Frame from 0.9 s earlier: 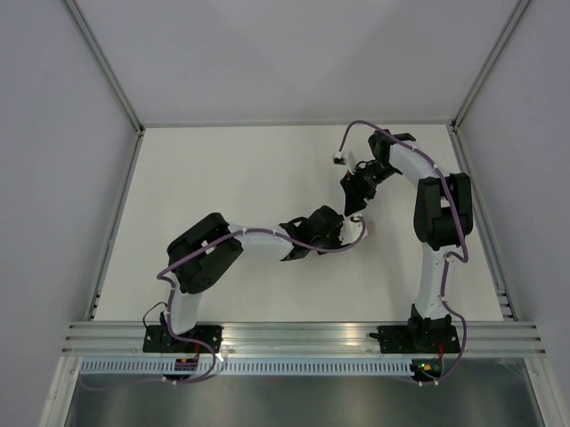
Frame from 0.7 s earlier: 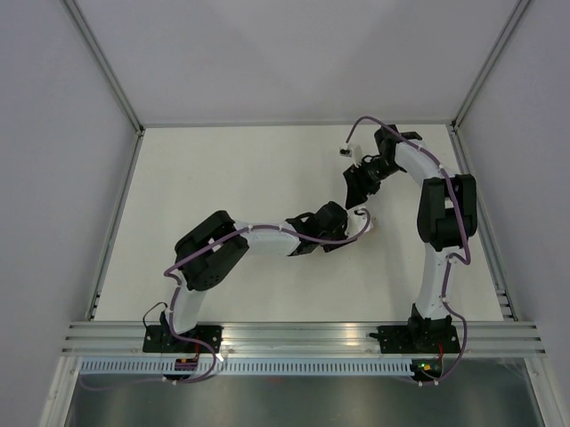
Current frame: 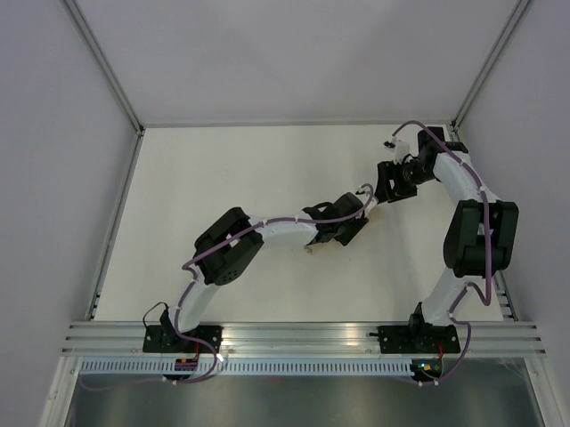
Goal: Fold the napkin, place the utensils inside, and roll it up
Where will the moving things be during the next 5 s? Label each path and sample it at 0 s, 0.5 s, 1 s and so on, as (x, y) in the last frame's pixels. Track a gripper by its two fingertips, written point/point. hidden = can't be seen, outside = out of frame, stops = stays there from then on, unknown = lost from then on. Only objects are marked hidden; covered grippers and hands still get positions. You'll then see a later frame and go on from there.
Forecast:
rolled beige napkin: (343, 229) (354, 227) (362, 223) (367, 220) (371, 212) (373, 201) (373, 196) stops
robot's left gripper: (340, 226)/(350, 235) (349, 222)/(361, 230) (356, 217)/(370, 222) (358, 216)/(373, 221) (354, 215)/(371, 220) (353, 203)/(371, 208) (347, 209)/(364, 215) (348, 209)/(365, 215) (344, 198)/(362, 203) (283, 190)/(302, 194) (256, 204)/(277, 211)
robot's right gripper: (373, 202)/(387, 200) (371, 204)/(387, 205) (371, 202)/(387, 205) (370, 203)/(381, 205) (372, 195)/(380, 196) (373, 185)/(381, 184) (367, 177)/(377, 176) (364, 176)/(378, 174) (365, 168)/(381, 166) (409, 162)/(431, 159) (404, 195)/(429, 189)

